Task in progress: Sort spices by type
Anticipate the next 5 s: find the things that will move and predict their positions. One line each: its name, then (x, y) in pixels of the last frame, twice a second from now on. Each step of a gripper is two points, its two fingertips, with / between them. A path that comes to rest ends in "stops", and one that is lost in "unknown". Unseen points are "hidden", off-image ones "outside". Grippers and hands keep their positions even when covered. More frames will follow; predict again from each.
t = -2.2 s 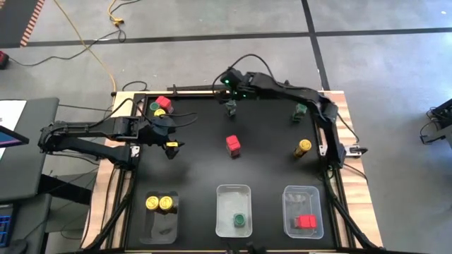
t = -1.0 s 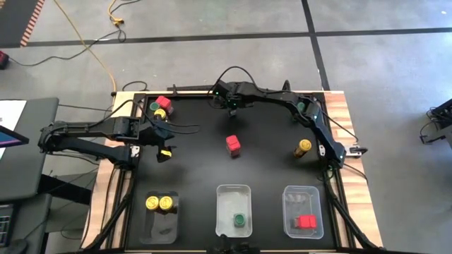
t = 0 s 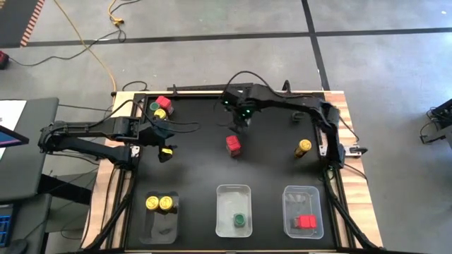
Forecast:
green-capped spice jar: (237, 123) (257, 135) (264, 146) (262, 158) (260, 169) (257, 170) (254, 169) (252, 168) stops
robot's right gripper: (240, 121)/(245, 113) (259, 140)/(260, 131) (269, 159)/(260, 152) (264, 177)/(254, 173) (266, 179)/(255, 176) (264, 180)/(253, 177) (259, 180)/(249, 174) (257, 177)/(247, 170) (254, 176)/(245, 169) (253, 173)/(245, 165) (255, 174)/(242, 162)

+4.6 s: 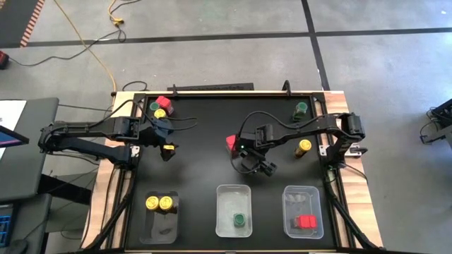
robot's right gripper: (254, 173)/(245, 165) (255, 173)/(241, 160) (253, 164)/(250, 148) (244, 151)/(254, 140) (243, 161)/(253, 147) (244, 167)/(255, 153) (247, 173)/(255, 160) (249, 168)/(254, 160) (236, 176)/(241, 166) (231, 200)/(235, 189) (234, 205)/(236, 193)

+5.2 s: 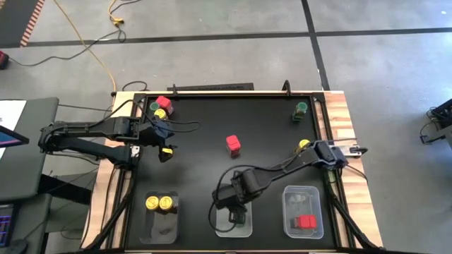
robot's left gripper: (173, 133)/(178, 147) (173, 133)/(178, 147) (173, 133)/(178, 147) (173, 133)/(178, 147) (173, 133)/(178, 147) (173, 133)/(178, 147) (173, 133)/(178, 147) (173, 134)/(179, 146) (174, 133)/(180, 145) (176, 128)/(183, 140) (184, 119)/(190, 132)
robot's right gripper: (234, 207)/(236, 196) (229, 210)/(230, 199) (231, 211)/(231, 200) (228, 213)/(228, 199) (226, 214)/(226, 199) (226, 214)/(225, 199) (234, 195)/(236, 179) (267, 192)/(274, 178) (257, 181)/(262, 170) (255, 137)/(259, 128) (258, 112)/(265, 109)

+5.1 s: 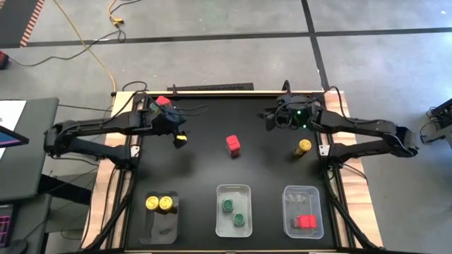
robot's left gripper: (185, 118)/(191, 131) (184, 109)/(192, 120) (188, 115)/(195, 127) (189, 120)/(195, 132) (185, 118)/(190, 131) stops
robot's right gripper: (257, 114)/(264, 109) (261, 117)/(269, 109) (268, 123)/(275, 114) (284, 126)/(294, 119) (303, 137)/(314, 131) (299, 143)/(310, 137) (294, 139)/(305, 132) (295, 143)/(309, 136) (296, 149)/(310, 142) (298, 152)/(310, 145) (296, 150)/(305, 145)

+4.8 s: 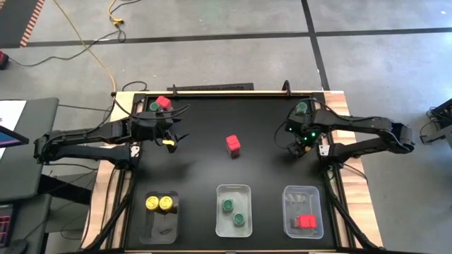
yellow-capped spice jar: (302, 148) (285, 143) (268, 137) (247, 136) (224, 141) (219, 139) (214, 137) (210, 135) (206, 133) stops
robot's left gripper: (184, 119)/(189, 133) (184, 120)/(190, 132) (188, 123)/(193, 136) (197, 126)/(202, 140) (195, 128)/(199, 143) (188, 132)/(193, 145) (191, 132)/(196, 147) (202, 131)/(204, 148) (207, 129)/(210, 145) (209, 127)/(211, 141) (210, 128)/(211, 139)
robot's right gripper: (298, 152)/(308, 146) (291, 146)/(300, 142) (274, 135)/(281, 130) (243, 141)/(249, 132) (224, 149)/(228, 138) (221, 149)/(225, 139) (212, 139)/(216, 129) (210, 140)/(215, 130) stops

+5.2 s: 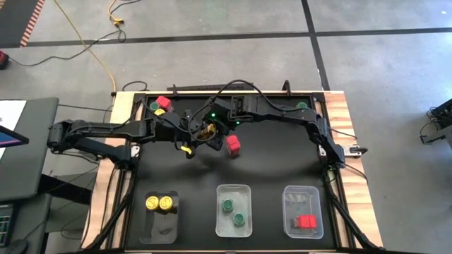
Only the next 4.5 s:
yellow-capped spice jar: (206, 133) (207, 133) (208, 135) (210, 132) (213, 129) (214, 126) stops
robot's left gripper: (210, 129)/(211, 139) (209, 128)/(211, 138) (209, 128)/(211, 138) (212, 125)/(214, 134) (214, 118)/(216, 128) (214, 118)/(216, 127) (214, 118)/(216, 127) (214, 119)/(216, 128) (214, 119)/(216, 129) (214, 118)/(216, 132)
robot's right gripper: (208, 140)/(213, 130) (208, 141)/(214, 128) (228, 142)/(233, 125) (262, 130)/(270, 113) (246, 129)/(252, 117) (222, 134)/(228, 119) (209, 138)/(213, 123) (209, 137)/(212, 127) stops

